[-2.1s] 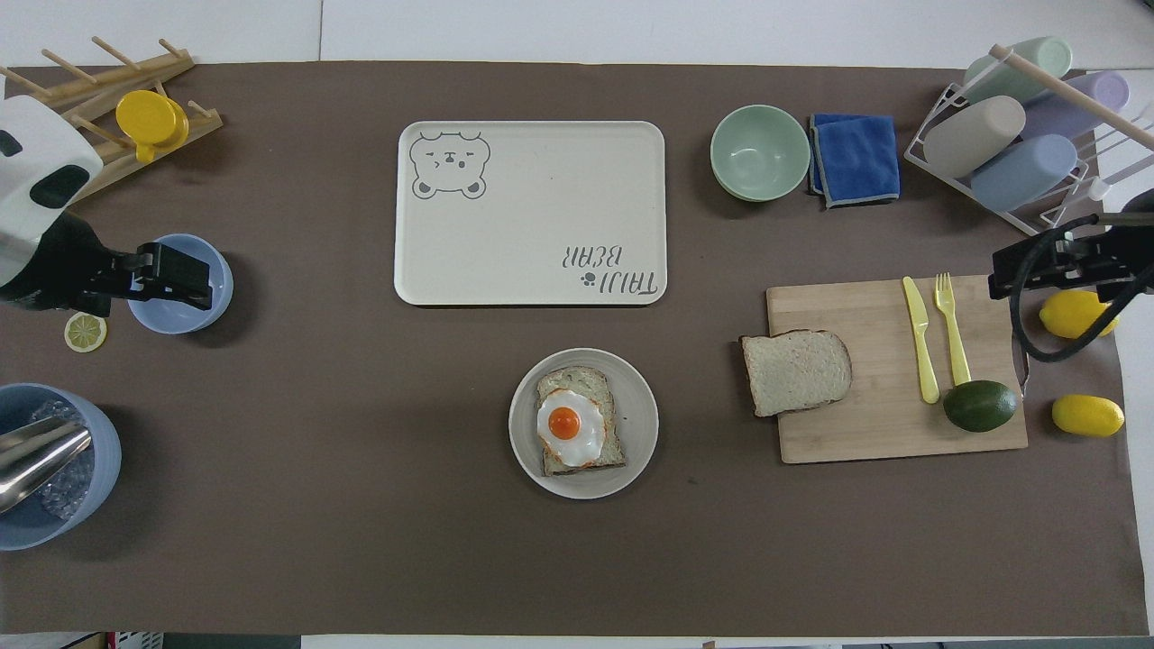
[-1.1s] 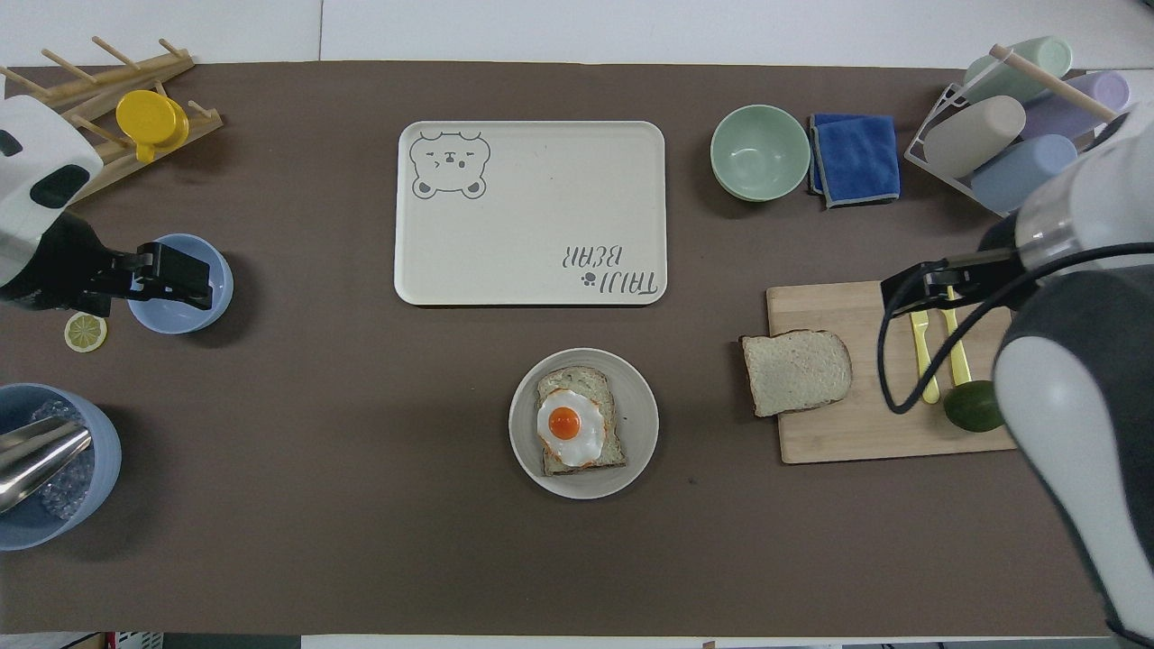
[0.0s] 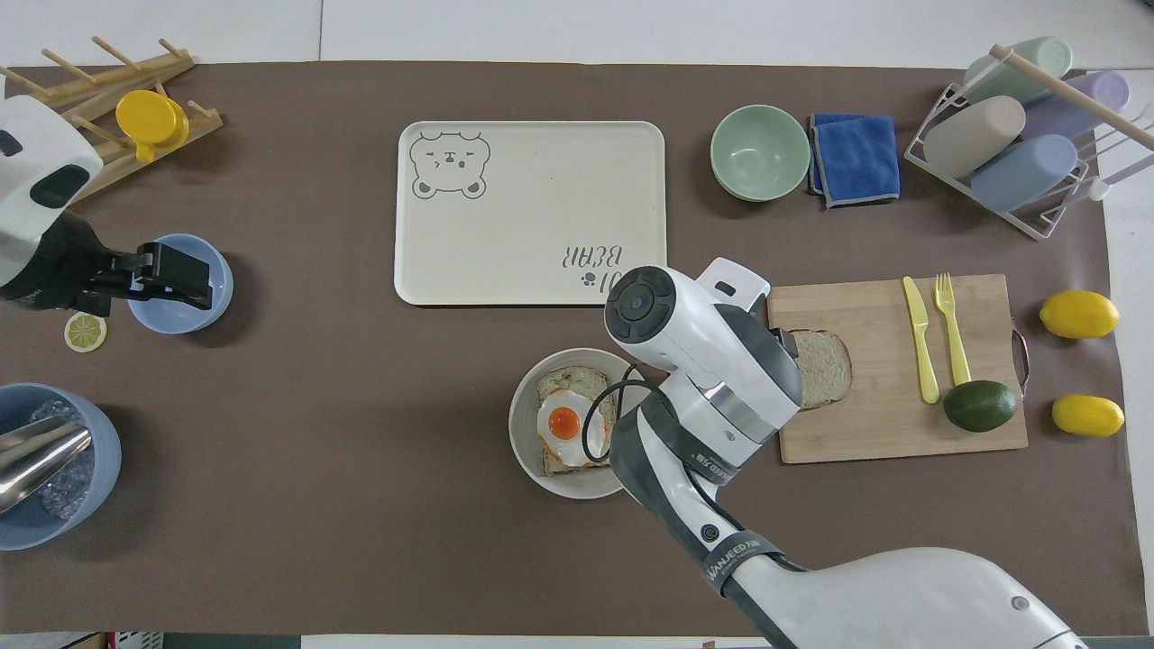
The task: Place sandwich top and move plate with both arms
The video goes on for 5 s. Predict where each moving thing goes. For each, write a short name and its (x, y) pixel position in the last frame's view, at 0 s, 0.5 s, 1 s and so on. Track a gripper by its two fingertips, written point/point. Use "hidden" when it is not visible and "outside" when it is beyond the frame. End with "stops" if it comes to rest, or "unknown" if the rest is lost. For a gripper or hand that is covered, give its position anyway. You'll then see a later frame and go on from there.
plain bread slice: (795, 371) (795, 371) (795, 371) (796, 371) (798, 371) (784, 371) (740, 372) (625, 392) (595, 404) (577, 417) (583, 421)
robot's right gripper: (776, 356)/(712, 371) (782, 370)/(724, 386) (787, 378)/(737, 393) (798, 387)/(751, 401) (795, 381)/(749, 395) (779, 385)/(762, 390) (738, 386)/(729, 388) (603, 414)/(595, 417) (557, 435)/(550, 437) (570, 436)/(563, 438) (569, 437)/(563, 439)

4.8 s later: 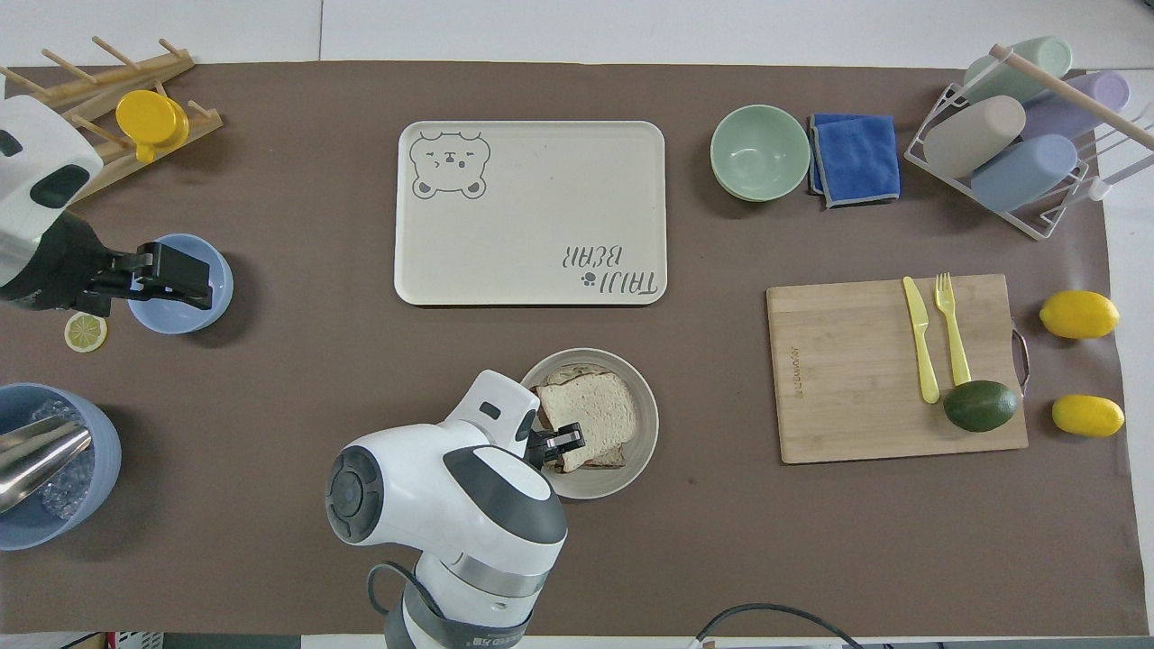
robot's left gripper: (200, 295)/(102, 303) (201, 295)/(103, 303) (198, 295)/(100, 303) (251, 317)/(160, 325) (407, 369)/(331, 374) (477, 396)/(410, 401) (508, 413)/(445, 415) (524, 424)/(468, 425) (529, 429)/(485, 430) (526, 430)/(493, 431) (524, 434)/(505, 434)
robot's right gripper: (570, 437)/(563, 440) (562, 441)/(555, 443) (594, 398)/(540, 410) (793, 315)/(706, 313) (1009, 322)/(906, 315) (1045, 315)/(946, 317) (1102, 310)/(1001, 310) (1125, 307)/(1024, 309) (1134, 305)/(1033, 307) (1119, 302)/(1018, 306) (1119, 298)/(1018, 303)

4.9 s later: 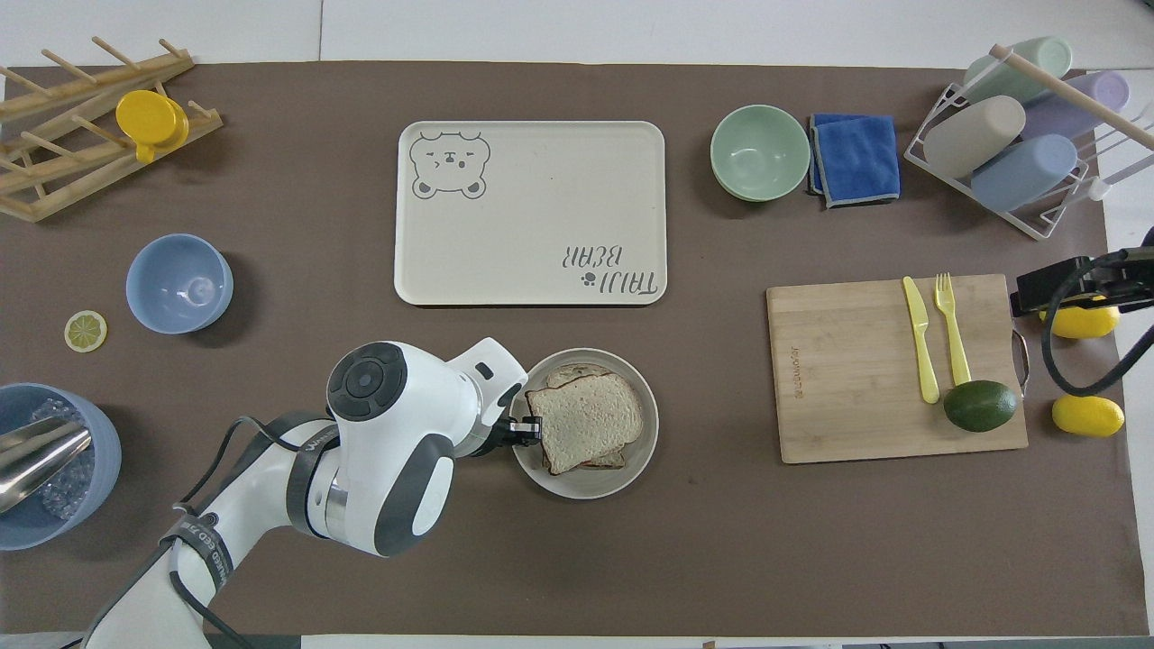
plain bread slice: (586, 422) (596, 434) (581, 397) (561, 341) (540, 252) (534, 211) stops
round white plate: (582, 424) (585, 434) (567, 401) (548, 349) (528, 261) (521, 220) stops
bread slice with fried egg: (579, 420) (583, 432) (567, 400) (547, 347) (526, 260) (521, 220) stops
robot's left gripper: (524, 434)/(504, 434) (517, 434)/(514, 434) (511, 422)/(508, 422) (459, 314)/(456, 314) (450, 232)/(447, 232) (451, 226)/(448, 226) (449, 223)/(445, 224) (374, 160)/(325, 179) (208, 178)/(123, 197) (161, 299)/(62, 316) (180, 296)/(85, 312)

